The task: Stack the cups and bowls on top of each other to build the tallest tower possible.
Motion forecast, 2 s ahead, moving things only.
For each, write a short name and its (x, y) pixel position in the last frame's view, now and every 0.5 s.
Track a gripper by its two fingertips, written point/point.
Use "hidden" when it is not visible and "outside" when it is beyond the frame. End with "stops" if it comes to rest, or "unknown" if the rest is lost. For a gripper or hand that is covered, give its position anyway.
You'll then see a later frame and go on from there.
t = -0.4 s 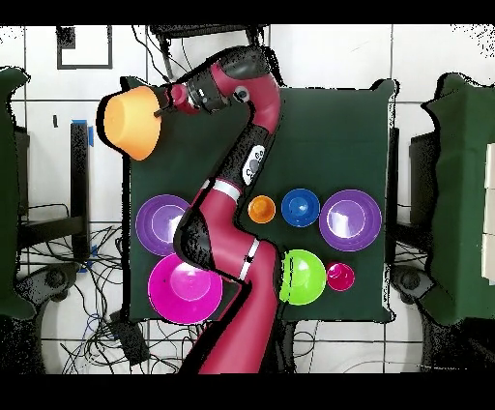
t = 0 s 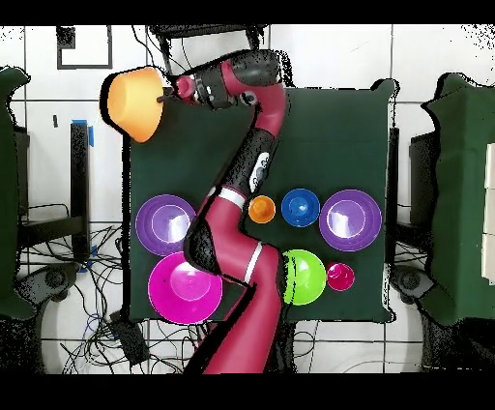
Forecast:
large orange bowl: (136, 103) (146, 91) (150, 91) (161, 95) (175, 101)
gripper: (160, 98)/(160, 98) (174, 89)/(174, 89) (176, 90)/(176, 90) (186, 98)/(186, 98) (222, 111)/(222, 111)

